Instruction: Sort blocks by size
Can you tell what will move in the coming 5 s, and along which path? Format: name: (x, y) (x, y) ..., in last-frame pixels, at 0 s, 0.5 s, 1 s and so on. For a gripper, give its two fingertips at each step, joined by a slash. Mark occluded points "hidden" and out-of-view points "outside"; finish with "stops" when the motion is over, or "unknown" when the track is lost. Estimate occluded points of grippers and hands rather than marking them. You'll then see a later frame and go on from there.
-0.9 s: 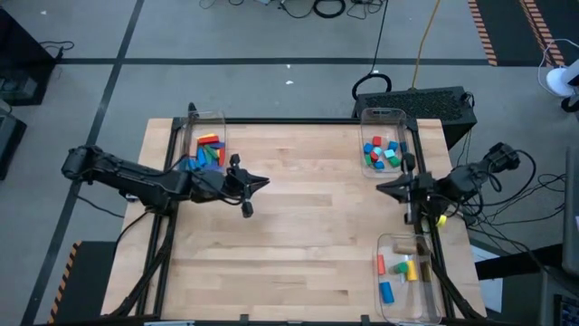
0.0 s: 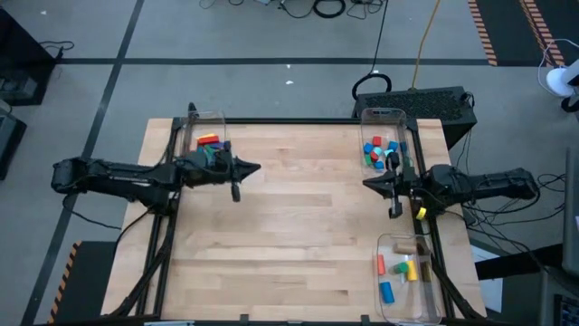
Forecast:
robot's left gripper: (262, 167)/(262, 167) (237, 171)/(237, 172) (235, 174)/(235, 174) (227, 176)/(227, 176) (228, 180)/(228, 180) (228, 183)/(228, 184) (228, 187)/(228, 188) (228, 187)/(228, 188) (228, 186)/(228, 186) (229, 187)/(229, 187) (228, 194)/(228, 194)

